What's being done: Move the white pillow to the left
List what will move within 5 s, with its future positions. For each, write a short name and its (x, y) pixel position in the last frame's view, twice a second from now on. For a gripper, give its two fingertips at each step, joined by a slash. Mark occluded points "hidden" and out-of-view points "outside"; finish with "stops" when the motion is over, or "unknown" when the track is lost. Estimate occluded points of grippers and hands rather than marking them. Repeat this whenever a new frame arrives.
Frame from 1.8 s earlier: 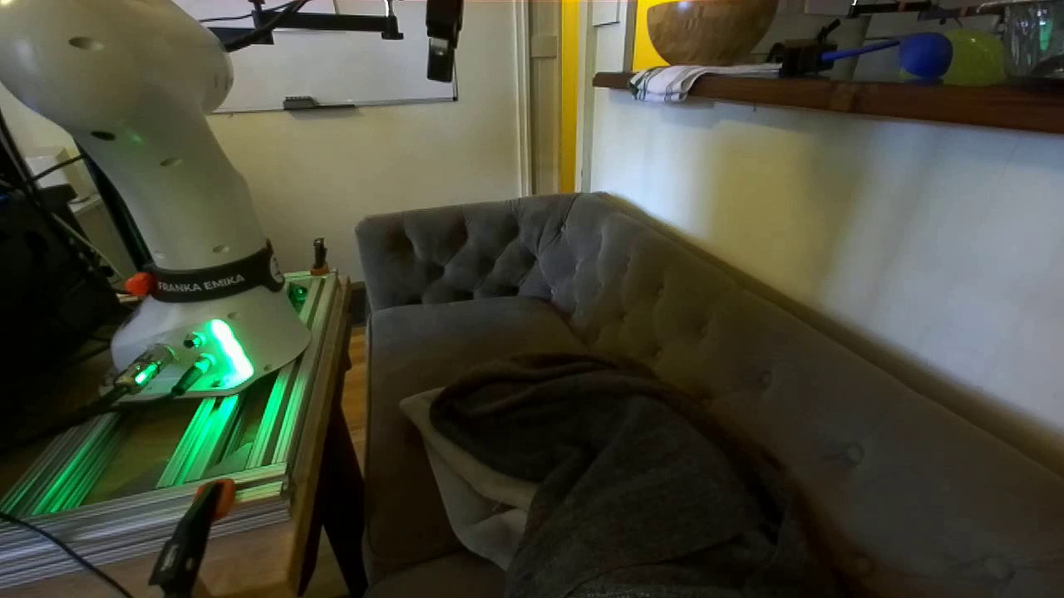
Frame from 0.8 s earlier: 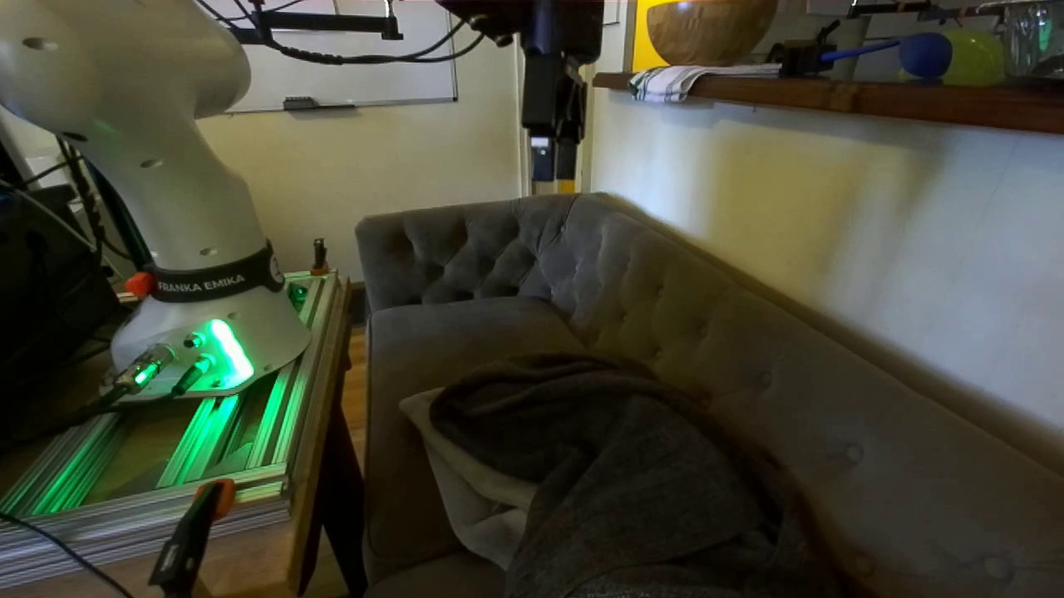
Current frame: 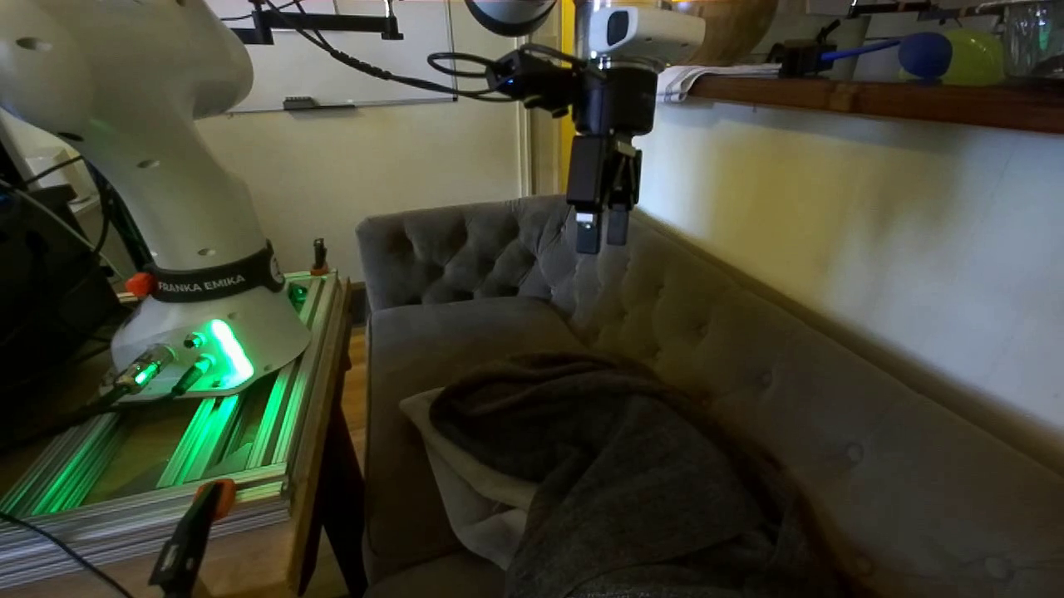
gripper: (593, 252)/(619, 245) (652, 300)/(686, 295) (703, 449)/(744, 434) (708, 515)/(757, 494) (726, 540)/(788, 523) outside outside outside outside outside outside

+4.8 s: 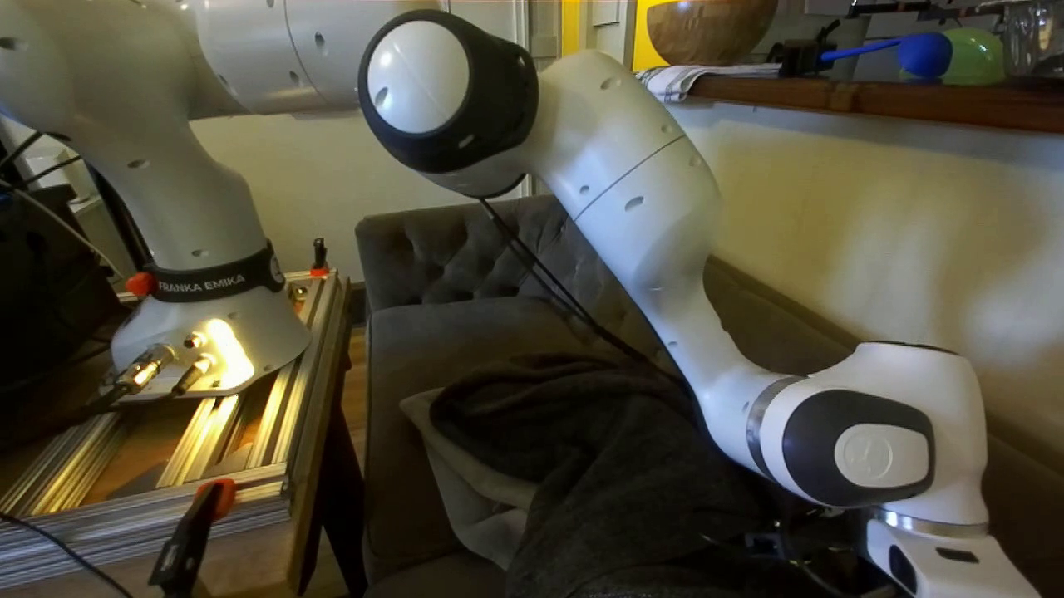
white pillow with bird print: hidden hidden hidden hidden hidden hidden (840, 591) (848, 571) stops
gripper: outside outside outside outside outside outside outside outside outside (927, 460)/(979, 437) (907, 513)/(1014, 482)

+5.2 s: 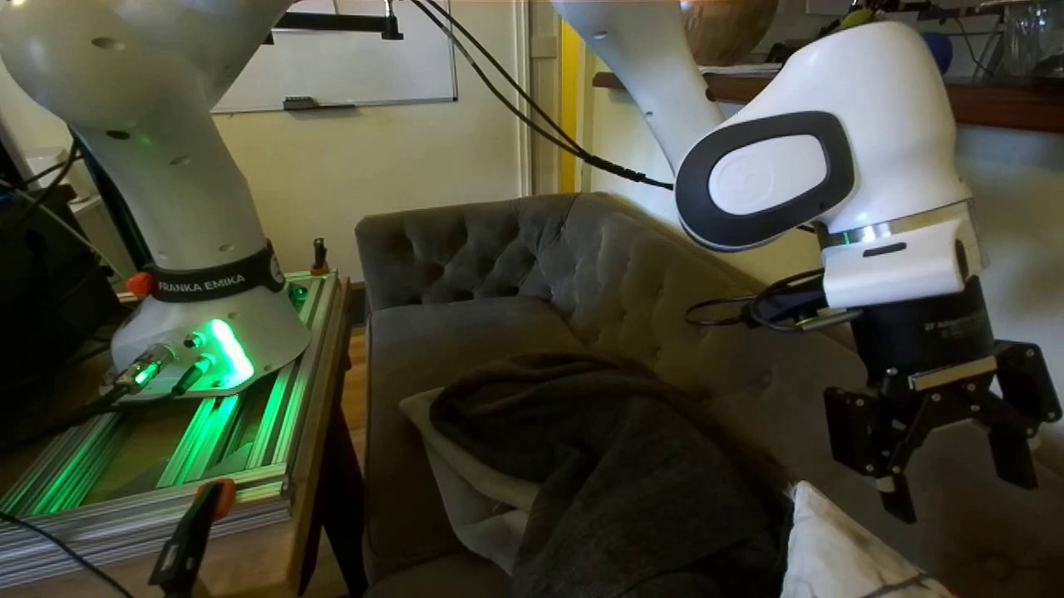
white pillow with bird print: (851, 563) (851, 563) (851, 563) (851, 563) (851, 563) (851, 563) (851, 563) (853, 565) (856, 564) (857, 557) (853, 537)
gripper: (909, 513)/(1016, 481) (883, 504)/(950, 463) (869, 510)/(906, 470) (864, 511)/(905, 475) (822, 498)/(868, 482) (814, 507)/(855, 498) (813, 531)/(853, 525) (840, 555)/(860, 550) (856, 566)/(860, 565) (838, 523)/(842, 523) (812, 447)/(817, 447)

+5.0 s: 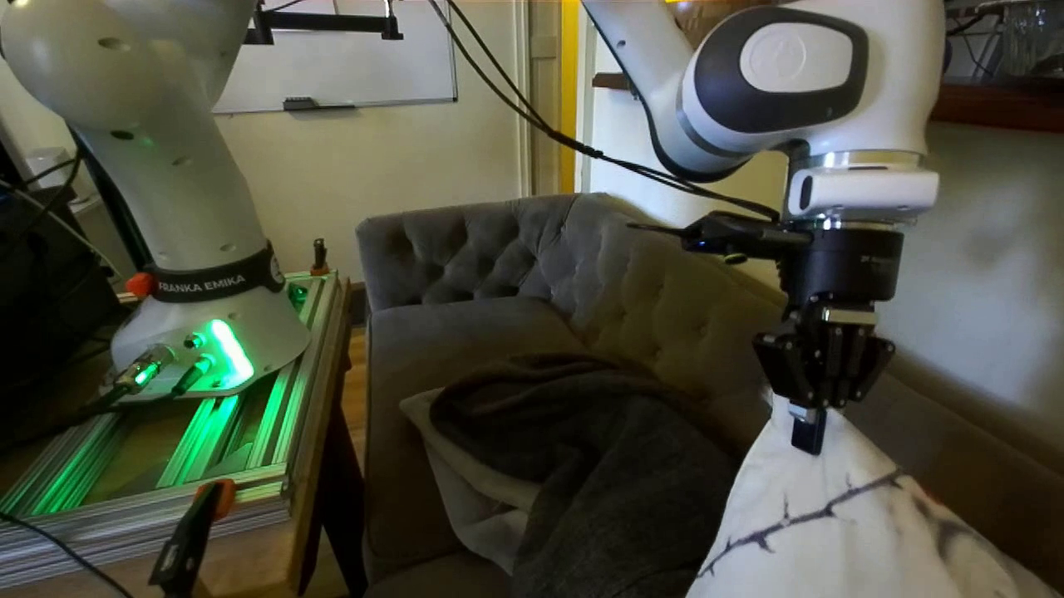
white pillow with bird print: (853, 537) (828, 496) (809, 447) (765, 405) (742, 399) (729, 395) (709, 379) (685, 357) (667, 337) (628, 304) (597, 283)
gripper: (812, 447)/(817, 447) (785, 349)/(791, 348) (776, 228)/(780, 226) (691, 176)/(693, 175) (651, 205)/(653, 204) (640, 223)/(641, 222) (628, 208)/(628, 207) (615, 203)/(614, 202) (610, 204)/(609, 203) (574, 173)/(573, 173) (545, 177)/(544, 175)

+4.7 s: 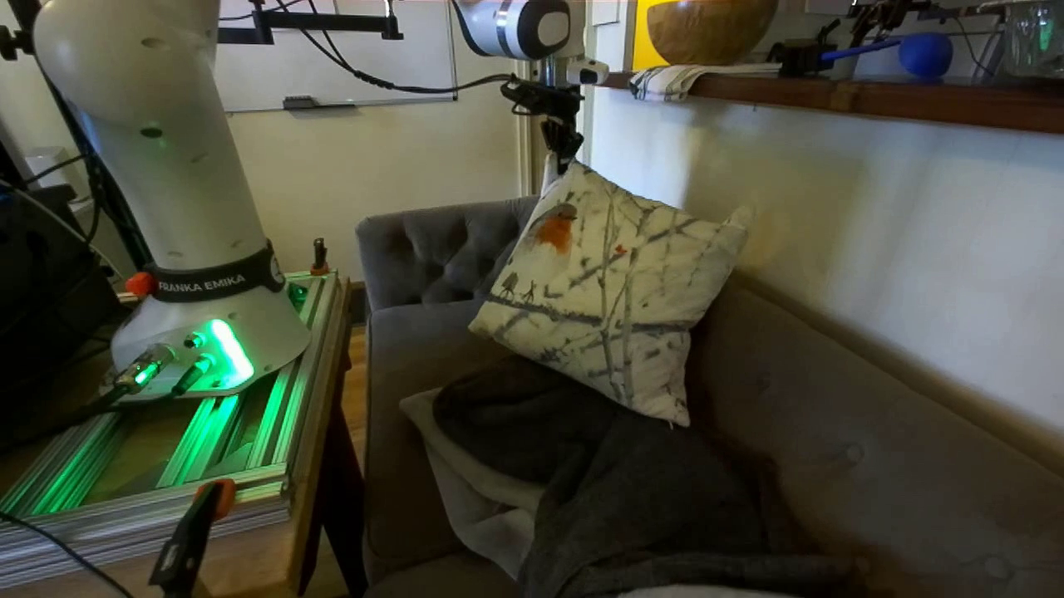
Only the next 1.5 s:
white pillow with bird print: (610, 291) (590, 280) (586, 287) (583, 296)
gripper: (563, 172)/(562, 171) (540, 176)/(538, 175) (526, 162)/(514, 152) (571, 164)/(547, 141)

